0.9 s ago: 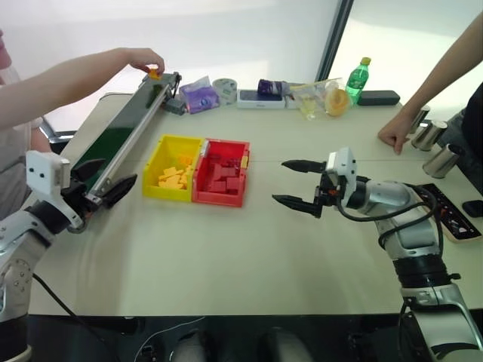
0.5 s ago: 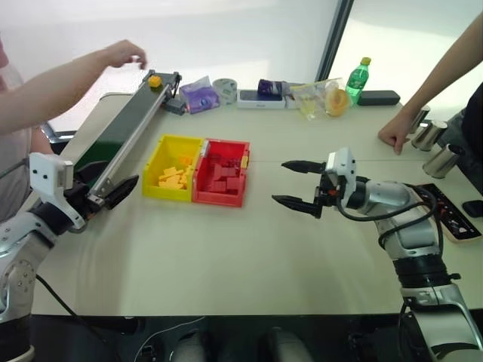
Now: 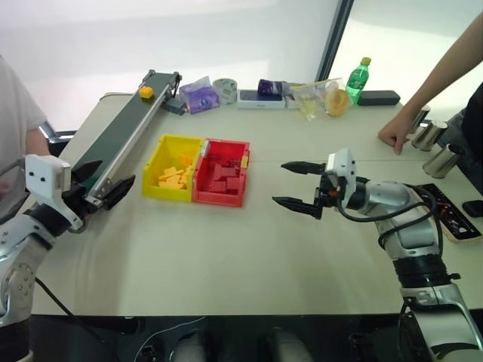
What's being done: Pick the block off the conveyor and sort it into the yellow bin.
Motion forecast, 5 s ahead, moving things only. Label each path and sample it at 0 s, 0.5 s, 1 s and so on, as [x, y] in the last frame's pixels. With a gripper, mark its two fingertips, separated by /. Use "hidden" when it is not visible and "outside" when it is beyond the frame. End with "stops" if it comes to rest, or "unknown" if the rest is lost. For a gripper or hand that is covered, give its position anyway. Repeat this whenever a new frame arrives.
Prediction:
yellow toy block: [146, 93] [137, 105] [125, 118] [112, 135] [92, 158] [76, 179] [75, 188] [59, 204] [70, 208] [114, 175] [157, 143]
left gripper: [103, 161]/[135, 176] [17, 206]/[67, 204] [8, 199]/[55, 199] [11, 200]/[58, 200] [43, 179]/[82, 180] [62, 176]/[100, 181] [64, 179]/[85, 179] [54, 192]/[83, 189] [70, 192]/[98, 189] [115, 162]/[135, 161] [161, 132]/[171, 132]

